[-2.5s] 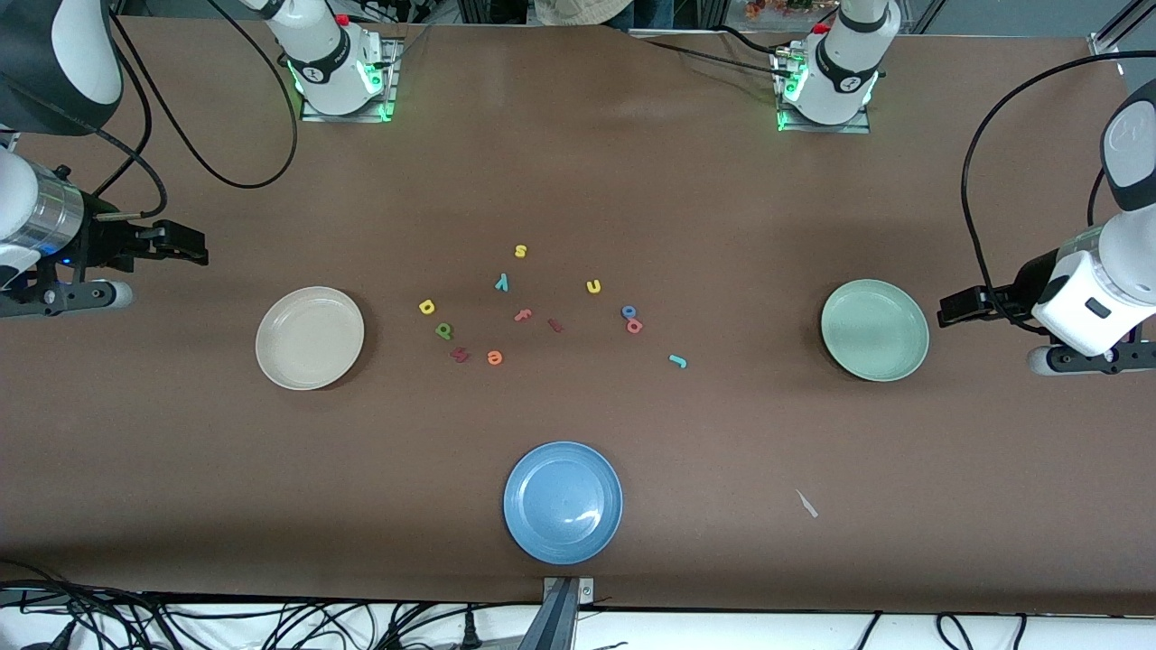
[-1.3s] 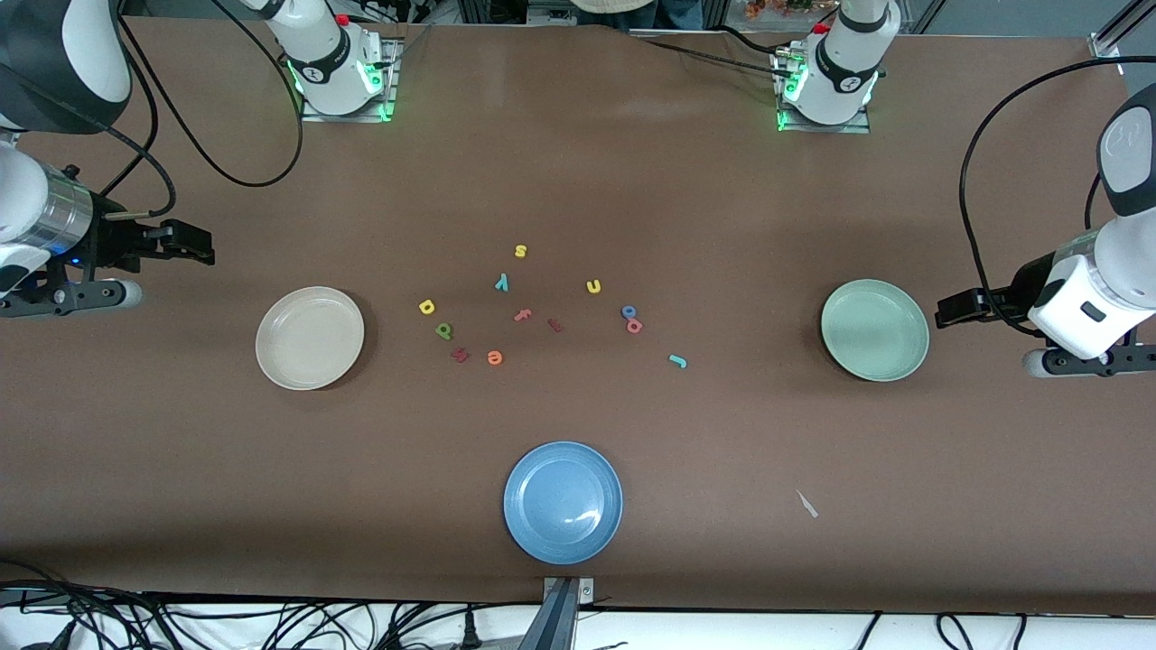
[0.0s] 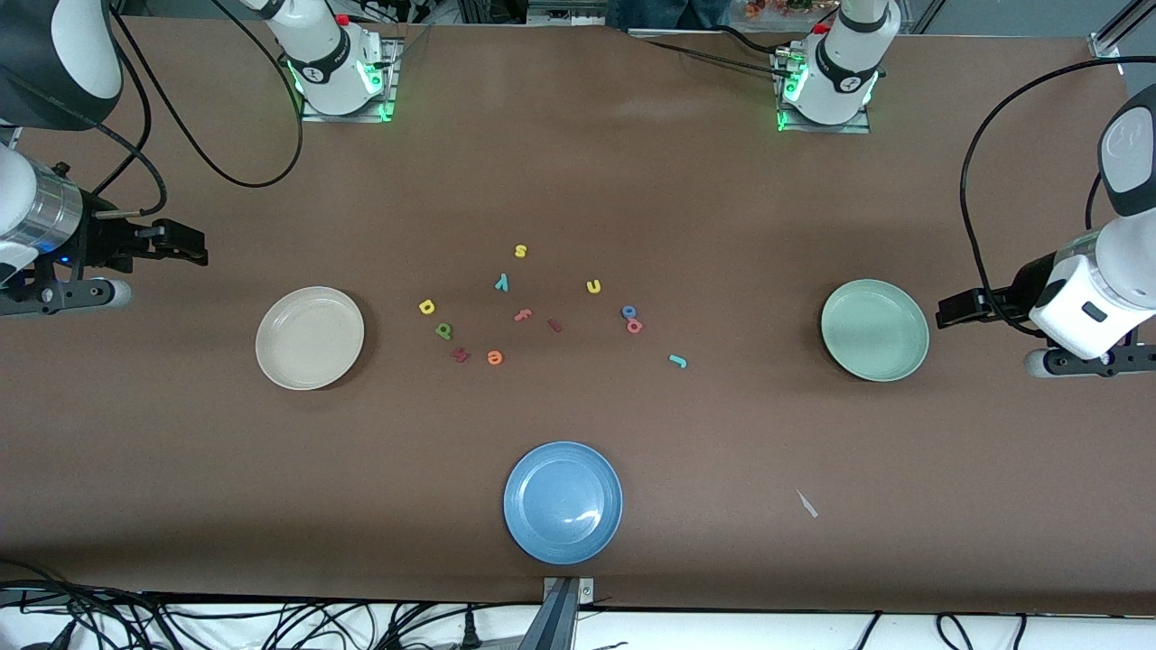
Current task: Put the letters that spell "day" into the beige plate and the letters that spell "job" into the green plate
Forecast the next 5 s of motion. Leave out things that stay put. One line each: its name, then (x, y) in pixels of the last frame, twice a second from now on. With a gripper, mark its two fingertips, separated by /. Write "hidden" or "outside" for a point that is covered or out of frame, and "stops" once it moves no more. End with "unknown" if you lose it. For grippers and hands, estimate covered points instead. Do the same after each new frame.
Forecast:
robot's left gripper: (940, 320)/(1005, 317) (940, 320)/(1005, 317) (940, 320)/(1005, 317) (940, 320)/(1005, 317) (940, 320)/(1005, 317) (940, 320)/(1004, 317) (938, 320)/(1003, 317) (920, 320)/(985, 319) (869, 323)/(930, 313) (768, 354)/(816, 326) (706, 370)/(741, 335)
robot's right gripper: (136, 266)/(204, 259) (136, 266)/(204, 259) (134, 266)/(202, 259) (132, 266)/(200, 260) (132, 266)/(200, 260) (132, 266)/(200, 260) (132, 266)/(200, 260) (132, 266)/(200, 260) (130, 266)/(198, 260) (129, 266)/(197, 260) (175, 262)/(240, 251)

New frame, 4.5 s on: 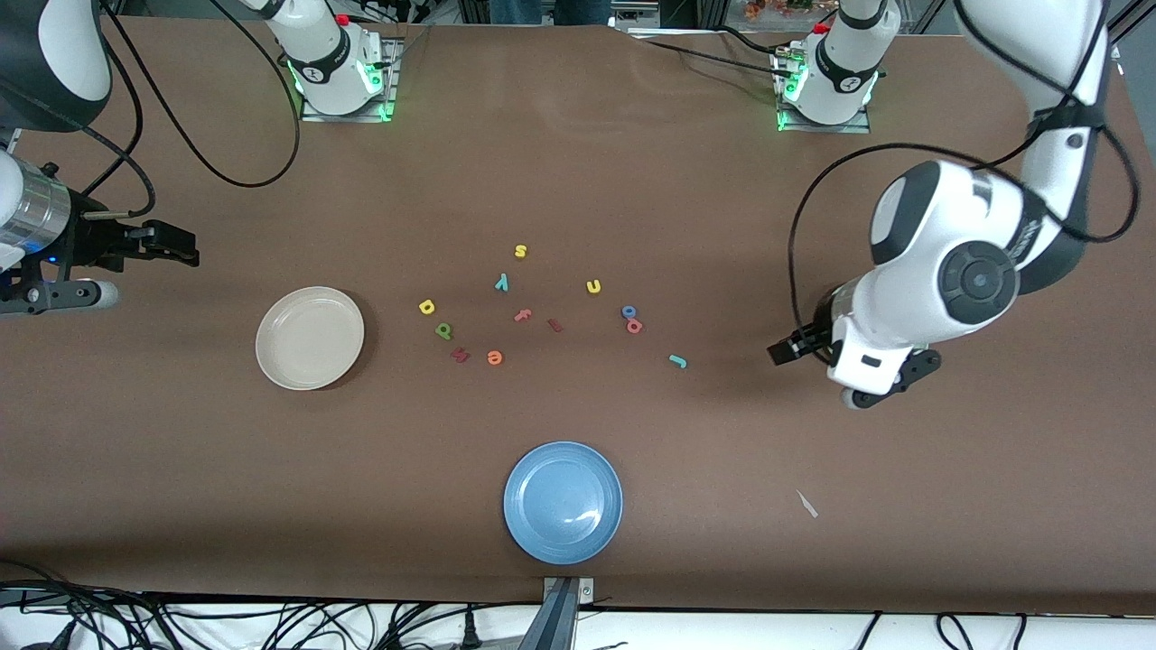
teal letter j: (677, 361) hidden hidden hidden hidden hidden hidden hidden hidden hidden (898, 327)
robot's left gripper: (775, 351)/(824, 324) (711, 370)/(747, 336) (673, 377)/(699, 344) (666, 375)/(686, 351) (669, 367)/(678, 357) (682, 366)/(684, 363) (806, 327)/(810, 324) (880, 319)/(884, 318) (904, 321)/(909, 319) (856, 340)/(894, 327) (717, 343)/(759, 317)
robot's right gripper: (128, 266)/(196, 260) (168, 262)/(234, 251) (270, 271)/(329, 256) (354, 295)/(406, 277) (385, 298)/(430, 276) (394, 305)/(435, 281) (406, 319)/(444, 293) (409, 320)/(446, 295) (410, 320)/(444, 298) (410, 322)/(434, 306) (413, 321)/(432, 308)

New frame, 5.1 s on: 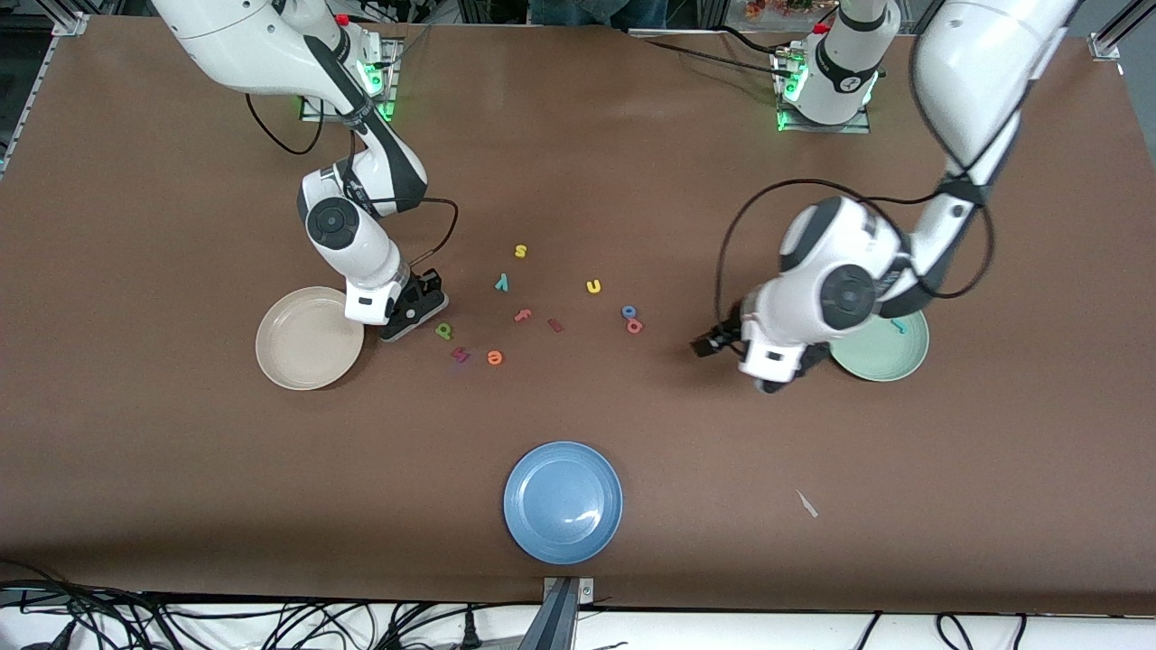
red letter b: (634, 325) (634, 325) hidden hidden hidden hidden hidden (875, 334) (860, 332) stops
robot's left gripper: (696, 342)/(737, 316) (630, 335)/(669, 313) (624, 340)/(655, 322) (622, 337)/(642, 325) (627, 336)/(638, 330) (667, 364)/(677, 356) (824, 348)/(837, 340) (871, 343)/(884, 338) (854, 343)/(883, 333) (756, 328)/(802, 305) (638, 307)/(679, 283)
robot's right gripper: (414, 320)/(431, 309) (413, 316)/(424, 309) (337, 329)/(349, 319) (309, 338)/(332, 317) (356, 332)/(388, 309) (414, 338)/(444, 313) (434, 341)/(462, 315) (436, 338)/(460, 315) (441, 335)/(451, 325) (421, 336)/(431, 327) (303, 338)/(314, 327)

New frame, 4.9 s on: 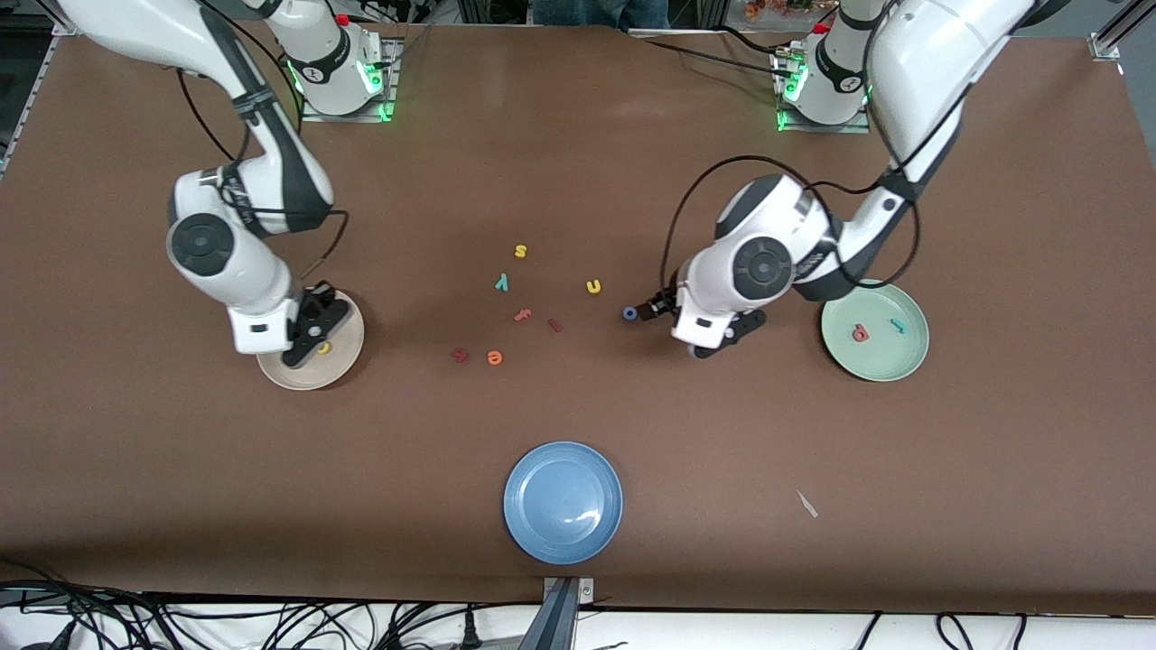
blue letter o: (629, 312) hidden hidden hidden hidden hidden hidden hidden hidden (876, 329) (876, 329)
robot's left gripper: (648, 307)/(691, 284) (616, 323)/(654, 299) (614, 322)/(644, 303) (617, 318)/(637, 306) (623, 319)/(633, 313) (663, 363)/(672, 355) (777, 368)/(787, 360) (869, 344)/(881, 340) (872, 329)/(885, 324) (907, 348)/(953, 337) (919, 353)/(979, 343)
robot's right gripper: (317, 338)/(327, 327) (287, 342)/(317, 312) (357, 322)/(395, 298) (426, 291)/(467, 277) (463, 276)/(504, 270) (478, 282)/(515, 275) (488, 280)/(518, 274) (491, 281)/(517, 275) (498, 281)/(511, 278) (493, 284)/(499, 282) (398, 306)/(404, 303)

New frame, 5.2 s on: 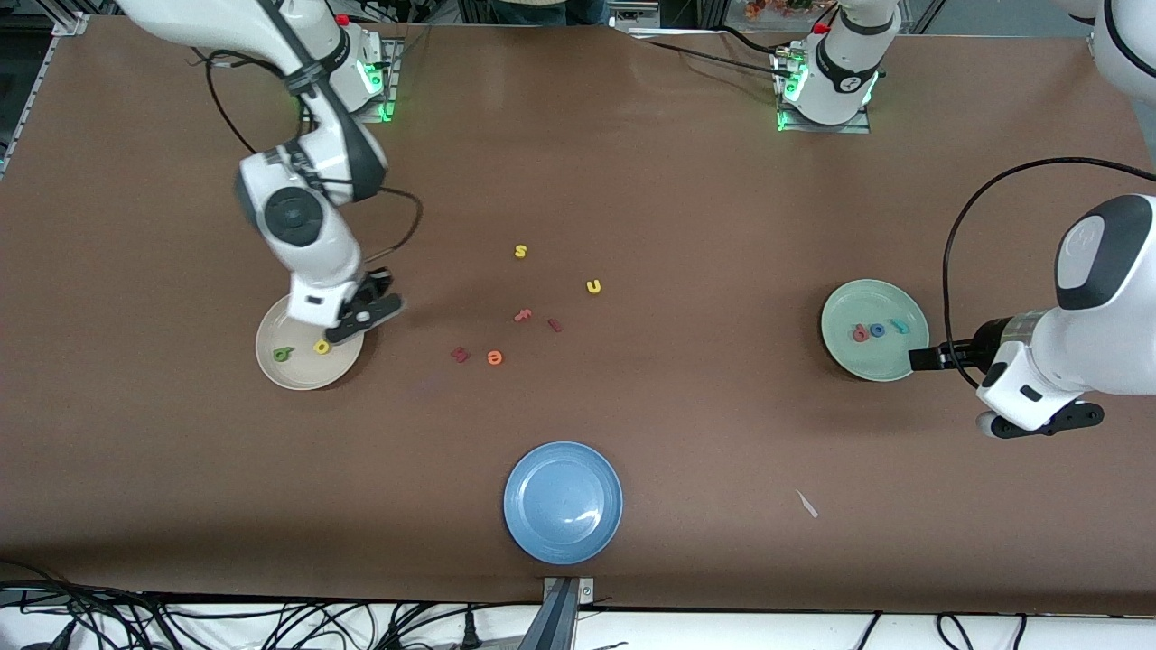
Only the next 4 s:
robot's left gripper: (914, 356)/(975, 347) (887, 348)/(950, 342) (883, 349)/(946, 344) (879, 365)/(942, 361) (869, 367)/(932, 362) (871, 364)/(934, 353) (867, 363)/(930, 356) (876, 362)/(938, 352) (888, 357)/(950, 346)
robot's right gripper: (357, 313)/(363, 309) (297, 322)/(316, 310) (282, 332)/(326, 306) (264, 320)/(316, 299) (207, 267)/(268, 250) (148, 248)/(212, 236) stops

